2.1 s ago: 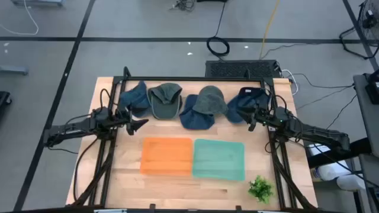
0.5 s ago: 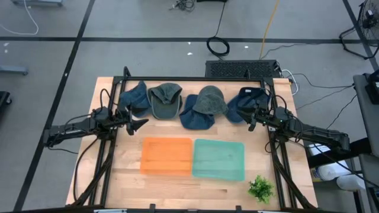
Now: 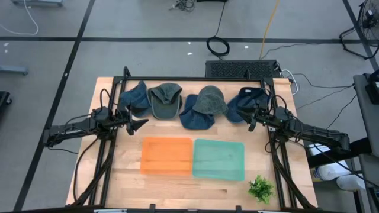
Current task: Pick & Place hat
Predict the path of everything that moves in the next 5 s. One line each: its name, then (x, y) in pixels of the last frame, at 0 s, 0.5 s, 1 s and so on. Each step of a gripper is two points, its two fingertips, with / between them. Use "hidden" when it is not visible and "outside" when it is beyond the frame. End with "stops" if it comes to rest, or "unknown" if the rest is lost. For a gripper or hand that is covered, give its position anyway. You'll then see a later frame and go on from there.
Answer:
robot's right gripper: (236, 113)/(237, 109) (235, 117)/(236, 111) (239, 111)/(241, 102) (243, 104)/(247, 94) (244, 100)/(249, 90) (243, 105)/(249, 95) (243, 109)/(246, 97) (247, 114)/(248, 101) (251, 115)/(251, 103) (253, 120)/(251, 108) (249, 122)/(247, 111)

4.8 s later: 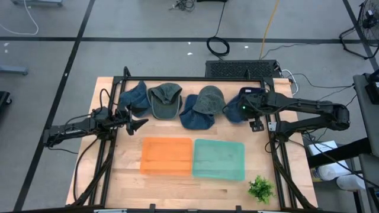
blue denim cap: (248, 105) (248, 105) (248, 105) (248, 104) (248, 104) (249, 103) (255, 96) (256, 82) (249, 65) (252, 49) (253, 39)
robot's right gripper: (250, 122)/(248, 110) (249, 124)/(245, 113) (246, 121)/(242, 110) (244, 119)/(241, 109) (243, 118)/(242, 115) (245, 117)/(245, 117) (251, 108)/(251, 108) (246, 93)/(246, 93) (236, 75)/(236, 75) (236, 58)/(236, 58) (239, 47)/(239, 47)

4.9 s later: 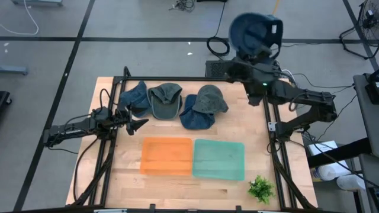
blue denim cap: (256, 37) (241, 47) (222, 57) (198, 72) (181, 78) (172, 76) (167, 80) (163, 85) stops
robot's left gripper: (148, 109)/(149, 120) (148, 109)/(149, 120) (148, 109)/(149, 120) (148, 109)/(149, 120) (148, 109)/(147, 118) (143, 104)/(139, 114) (133, 95)/(132, 108) (141, 86)/(142, 105) (148, 91)/(147, 109) (151, 94)/(150, 110) (153, 99)/(153, 109)
robot's right gripper: (239, 47)/(239, 47) (234, 54)/(234, 54) (219, 67)/(219, 67) (205, 80)/(205, 80) (188, 86)/(188, 86) (184, 83)/(184, 83) (180, 83)/(180, 83) (177, 78)/(177, 78) stops

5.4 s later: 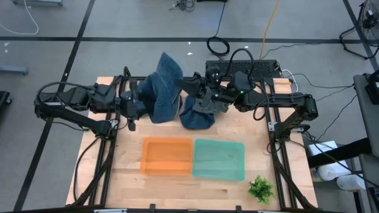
blue denim cap: (162, 89) (163, 91) (163, 88) (170, 76) (178, 64) (179, 61) (174, 70) (172, 74) (169, 77) (163, 88) (154, 99)
robot's left gripper: (157, 101)/(156, 109) (160, 106)/(160, 106) (158, 106)/(158, 108) (151, 98)/(152, 107) (151, 80)/(157, 97) (154, 71)/(164, 88) (154, 66)/(166, 80) (155, 71)/(161, 78) (151, 75)/(151, 75) (143, 74)/(143, 74) (137, 81)/(137, 82)
robot's right gripper: (175, 80)/(175, 80) (174, 83)/(174, 83) (174, 80)/(174, 80) (185, 63)/(185, 63) (198, 49)/(198, 49) (200, 47)/(200, 47) (193, 60)/(193, 60) (192, 63)/(192, 63) (190, 64)/(190, 64) (183, 94)/(182, 90) (200, 111)/(199, 106)

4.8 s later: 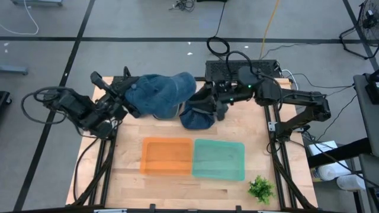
blue denim cap: (159, 95) (146, 105) (144, 123) (147, 136) (153, 147) (159, 151) (162, 152) (165, 153) (167, 154) stops
robot's left gripper: (139, 77)/(139, 78) (137, 88)/(137, 88) (140, 106)/(141, 106) (148, 125)/(148, 125) (153, 136)/(153, 136) (160, 141)/(160, 141) (161, 141)/(161, 141) (164, 141)/(164, 141) (168, 149)/(168, 149) (166, 152)/(166, 152) (166, 151)/(167, 155)
robot's right gripper: (190, 105)/(188, 100) (210, 96)/(209, 90) (213, 85)/(213, 77) (213, 85)/(213, 77) (215, 75)/(215, 67) (215, 77)/(215, 68) (214, 86)/(213, 77) (214, 87)/(213, 78) (209, 93)/(208, 85) (207, 96)/(206, 88) (208, 98)/(207, 90)

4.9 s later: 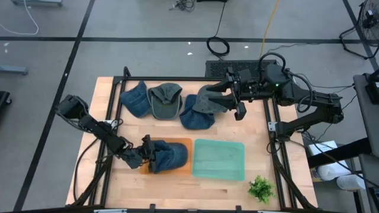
robot's left gripper: (166, 152)/(167, 155) (166, 150)/(167, 159) (163, 152)/(163, 164) (156, 147)/(154, 160) (149, 139)/(147, 152) (147, 129)/(146, 141) (144, 118)/(145, 130) (141, 114)/(143, 125) (134, 109)/(138, 117) (129, 98)/(137, 107) (127, 92)/(135, 98)
robot's right gripper: (208, 98)/(207, 90) (208, 98)/(206, 90) (208, 98)/(206, 90) (208, 98)/(206, 90) (208, 98)/(206, 90) (208, 98)/(206, 90) (208, 98)/(206, 90) (208, 98)/(206, 90) (208, 100)/(206, 91) (207, 102)/(206, 94) (210, 111)/(207, 102)

